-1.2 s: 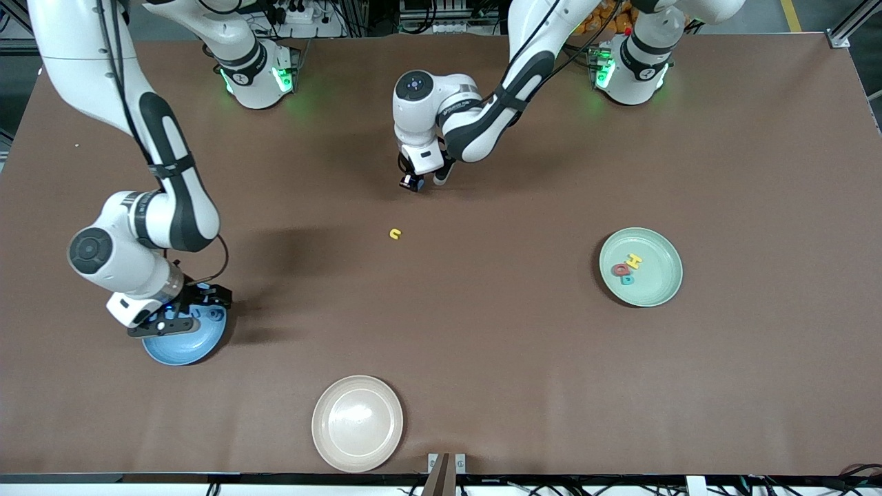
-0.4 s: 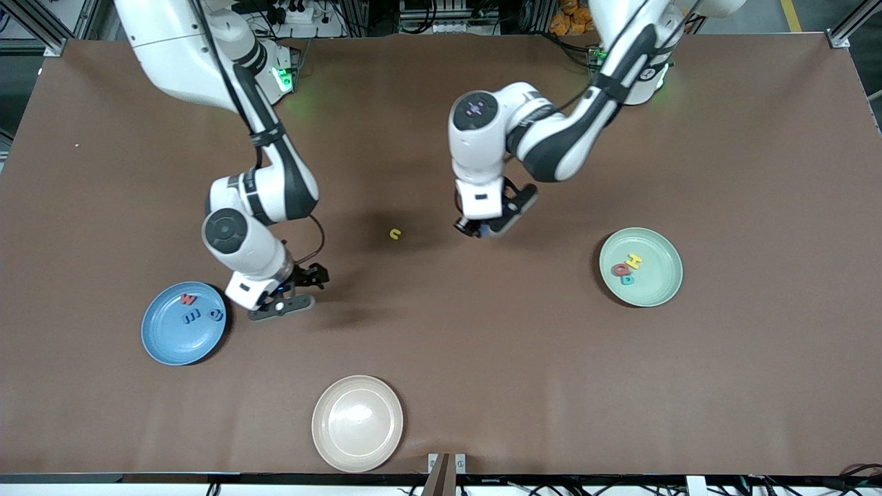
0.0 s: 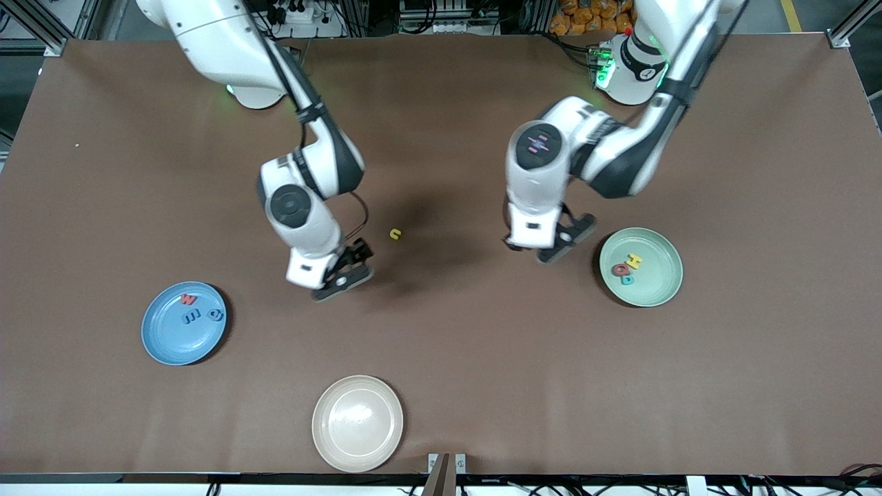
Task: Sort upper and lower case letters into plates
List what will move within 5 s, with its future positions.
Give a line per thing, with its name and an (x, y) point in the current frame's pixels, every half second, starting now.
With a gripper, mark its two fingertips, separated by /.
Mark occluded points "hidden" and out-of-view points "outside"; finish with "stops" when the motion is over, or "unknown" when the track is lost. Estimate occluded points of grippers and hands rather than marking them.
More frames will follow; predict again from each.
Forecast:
small yellow letter: (395, 234) hidden hidden hidden hidden hidden hidden hidden hidden (201, 314) (203, 311)
robot's left gripper: (528, 247)/(540, 238) (603, 255)/(617, 249) (655, 260)/(669, 255) (645, 265)/(674, 256) (656, 242)/(701, 231) (670, 211)/(722, 200) (692, 188)/(748, 182) (712, 177)/(769, 171) (715, 178)/(771, 172) (721, 181)/(778, 175) (736, 183)/(793, 176)
robot's right gripper: (330, 281)/(363, 263) (371, 256)/(397, 231) (380, 244)/(401, 218) (382, 249)/(402, 222) (385, 249)/(401, 227) (389, 245)/(396, 236) (373, 263)/(380, 256) (299, 301)/(309, 295) (214, 314)/(224, 311) (188, 311)/(204, 308) (162, 286)/(202, 279)

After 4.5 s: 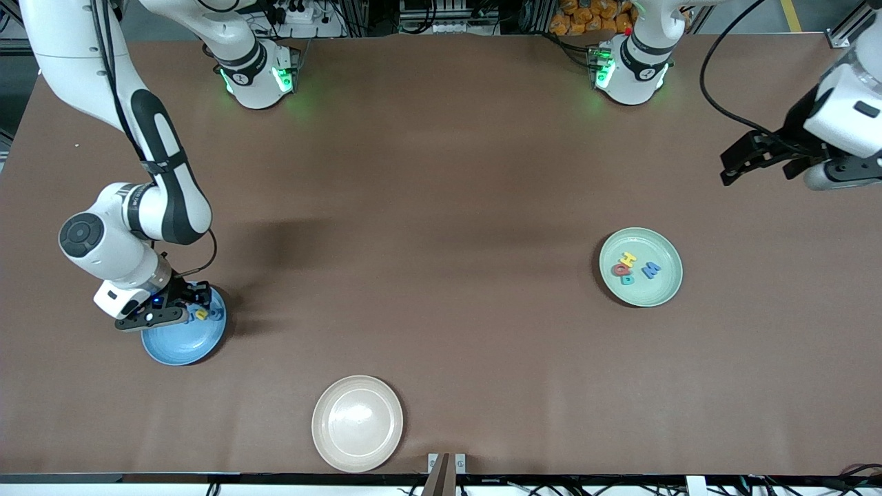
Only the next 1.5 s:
robot's right gripper: (187, 310)/(205, 307) (157, 283)/(197, 276) (102, 241)/(148, 235) (65, 208)/(116, 203)

